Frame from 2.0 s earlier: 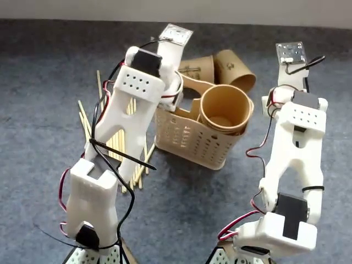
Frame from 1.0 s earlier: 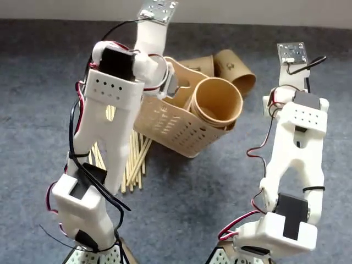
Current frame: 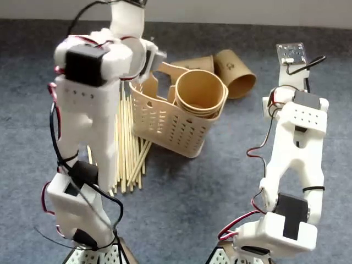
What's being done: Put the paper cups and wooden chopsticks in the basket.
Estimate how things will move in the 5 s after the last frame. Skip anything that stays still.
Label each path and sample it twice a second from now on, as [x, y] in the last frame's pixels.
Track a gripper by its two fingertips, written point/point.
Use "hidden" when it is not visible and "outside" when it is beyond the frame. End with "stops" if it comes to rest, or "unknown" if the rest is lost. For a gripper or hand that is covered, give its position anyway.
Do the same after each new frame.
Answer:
brown paper cup: [234, 74] [234, 74] [234, 74] [234, 74] [231, 72] [222, 67] [220, 66] [220, 66] [219, 66] [233, 65] [254, 63]
brown paper cup: [193, 73] [193, 73] [193, 73] [193, 73] [192, 73] [185, 73] stops
left gripper: [128, 56]/[166, 56] [19, 50]/[48, 44] [1, 62]/[18, 48] [3, 58]/[30, 44] [4, 58]/[32, 45] [9, 59]/[37, 47] [20, 61]/[49, 50] [28, 62]/[56, 52] [29, 62]/[57, 52] [32, 63]/[60, 54] [40, 66]/[68, 57]
right gripper: [282, 113]/[291, 113] [276, 111]/[289, 113] [248, 86]/[268, 101] [244, 75]/[261, 91] [237, 76]/[253, 92] [244, 77]/[258, 91] [256, 69]/[272, 84] [237, 68]/[256, 81] [226, 74]/[240, 86] [246, 78]/[254, 85] [284, 74]/[295, 83]

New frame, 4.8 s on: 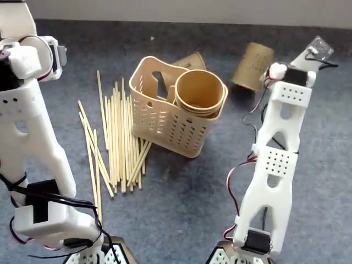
brown paper cup: [252, 67] [256, 57] [255, 56] [255, 54] [261, 54] [268, 52] [244, 67] [199, 94] [190, 97] [191, 93] [191, 90]
left gripper: [37, 66]/[65, 57] [43, 65]/[71, 57] [43, 71]/[70, 63] [41, 75]/[68, 67] [39, 75]/[65, 68] [39, 75]/[65, 68] [40, 77]/[67, 70] [42, 81]/[69, 74] [73, 81]/[98, 79] [110, 80]/[134, 85] [147, 80]/[170, 91]
right gripper: [267, 80]/[276, 86] [311, 66]/[325, 77] [264, 65]/[281, 69] [240, 67]/[254, 65] [264, 66]/[271, 66] [284, 60]/[290, 61] [265, 74]/[271, 74] [222, 104]/[228, 102] [215, 105]/[222, 103] [217, 99]/[224, 98] [219, 94]/[226, 92]

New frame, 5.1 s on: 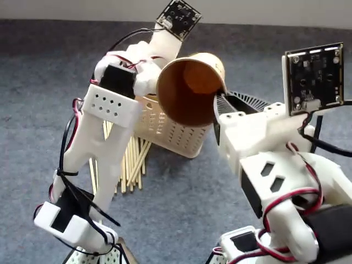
beige plastic basket: [174, 107] [174, 107] [174, 107] [177, 105] [179, 104] [178, 107] [177, 110] [177, 111] [184, 112] [199, 113] [214, 116]
stack of brown paper cups: [197, 96] [197, 96] [197, 96] [203, 94] [206, 92] [204, 95] [202, 97] [202, 99] [208, 100] [223, 100] [239, 103]
brown paper cup: [191, 90] [191, 102] [189, 86] [201, 86] [210, 87] [207, 90] [204, 93] [204, 95] [210, 96] [224, 96] [241, 99]
left gripper: [154, 80]/[177, 92] [91, 36]/[129, 36] [7, 50]/[34, 36] [11, 63]/[38, 52] [14, 76]/[42, 66] [18, 82]/[45, 74] [21, 88]/[48, 82] [11, 110]/[26, 99] [0, 131]/[2, 114] [0, 134]/[2, 118] [0, 135]/[7, 118]
right gripper: [219, 92]/[227, 91] [212, 101]/[221, 99] [211, 86]/[220, 84] [220, 89]/[228, 88] [226, 91]/[234, 91] [224, 93]/[232, 93] [222, 95]/[230, 95] [221, 99]/[228, 98] [226, 100]/[234, 100] [241, 98]/[248, 99] [257, 102]/[265, 103]

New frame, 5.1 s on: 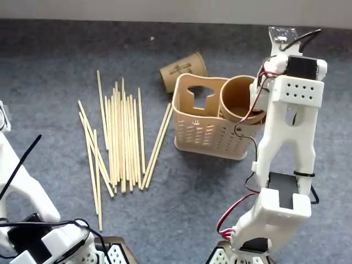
beige plastic basket: [217, 117] [232, 117] stops
stack of brown paper cups: [243, 104] [259, 106] [262, 106] stops
brown paper cup: [244, 100] [261, 103] [263, 103] stops
pile of wooden chopsticks: [120, 141] [120, 141] [120, 141] [120, 141] [120, 141] [120, 141] [120, 141] [118, 141] [118, 135] [122, 124] [129, 119]
pair of wooden chopsticks: [118, 132] [118, 132] [118, 132] [118, 132] [118, 132] [118, 132] [118, 132] [116, 132] [119, 124] [131, 103] [145, 87]
left gripper: [0, 135]/[8, 118] [6, 126]/[25, 112] [51, 99]/[78, 94] [84, 111]/[123, 113] [76, 109]/[114, 110] [77, 117]/[115, 118] [97, 131]/[131, 134] [107, 131]/[130, 133] [114, 122]/[126, 125] [127, 103]/[137, 107] [140, 86]/[150, 90]
right gripper: [261, 103]/[268, 104] [275, 106]/[284, 108] [274, 100]/[286, 102] [282, 92]/[330, 88] [260, 163]/[313, 164] [256, 158]/[296, 156] [251, 154]/[290, 159] [246, 153]/[285, 156] stops

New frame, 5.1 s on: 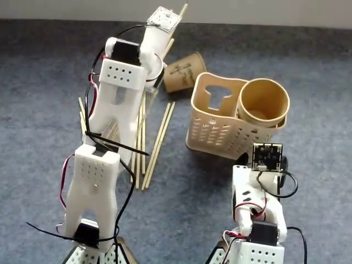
pile of wooden chopsticks: [131, 118] [133, 125] [132, 128] [128, 131] [129, 139] [133, 145] [133, 146] [133, 146] [131, 147] [129, 143] [130, 140]
pair of wooden chopsticks: [148, 84] [161, 82] [151, 96] [140, 111] [130, 135] [134, 144] [131, 146] [131, 146] [129, 147] [126, 142] [125, 122]
left gripper: [143, 82]/[152, 87] [158, 79]/[167, 83] [147, 91]/[157, 96] [136, 111]/[144, 118] [127, 129]/[134, 136] [128, 111]/[137, 118] [105, 106]/[116, 116] [114, 150]/[137, 173] [118, 147]/[139, 168] [121, 141]/[131, 153] [121, 120]/[127, 128]

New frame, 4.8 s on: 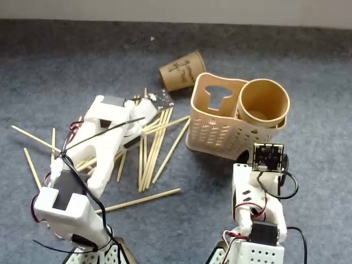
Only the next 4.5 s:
pair of wooden chopsticks: [124, 139] [125, 96] hidden hidden [238, 50] [234, 57] [228, 70] [223, 83] [217, 91] [216, 90]
left gripper: [121, 137]/[128, 147] [122, 94]/[127, 101] [141, 55]/[147, 61] [187, 16]/[195, 18] [246, 1]/[255, 4] [255, 19]/[264, 25] [239, 43]/[247, 49] [231, 59]/[239, 64] [212, 57]/[238, 71] [138, 36]/[179, 44]
right gripper: [247, 151]/[285, 154] [247, 151]/[285, 154] [247, 151]/[285, 154] [247, 151]/[285, 154] [247, 151]/[285, 154] [247, 151]/[285, 154] [247, 151]/[285, 154] [247, 151]/[285, 154] [249, 151]/[288, 155] [260, 153]/[299, 162]

